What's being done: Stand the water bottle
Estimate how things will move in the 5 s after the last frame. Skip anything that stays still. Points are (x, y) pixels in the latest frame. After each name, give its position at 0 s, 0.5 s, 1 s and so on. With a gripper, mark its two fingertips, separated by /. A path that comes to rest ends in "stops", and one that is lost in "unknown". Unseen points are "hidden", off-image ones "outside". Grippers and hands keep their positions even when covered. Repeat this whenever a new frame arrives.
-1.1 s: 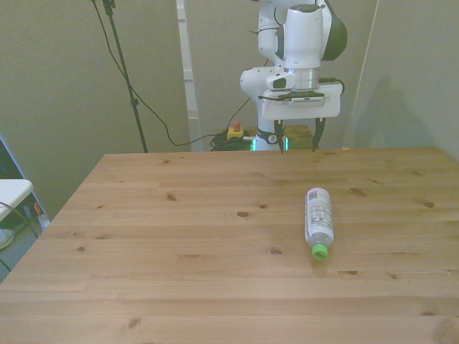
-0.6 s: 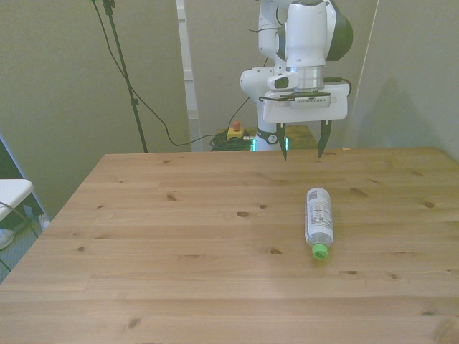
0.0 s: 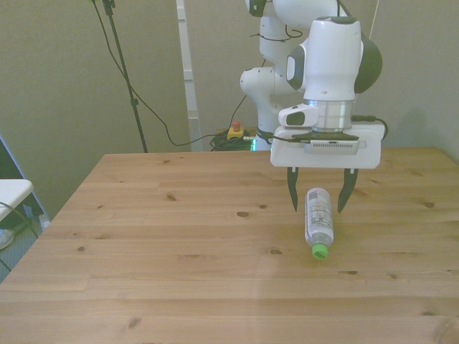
white bottle with green cap: (319, 220) (319, 220) (319, 220) (319, 220) (320, 220) (318, 215) (305, 203) (290, 192) (283, 196) (286, 204) (284, 204)
robot gripper: (296, 212)/(339, 213) (302, 239)/(346, 243) (296, 256)/(339, 262) (301, 258)/(335, 262) (306, 259)/(331, 263) (306, 253)/(326, 256) (298, 210)/(318, 214) (288, 172)/(308, 176) (278, 174)/(298, 178) (279, 182)/(298, 184) (270, 183)/(296, 186)

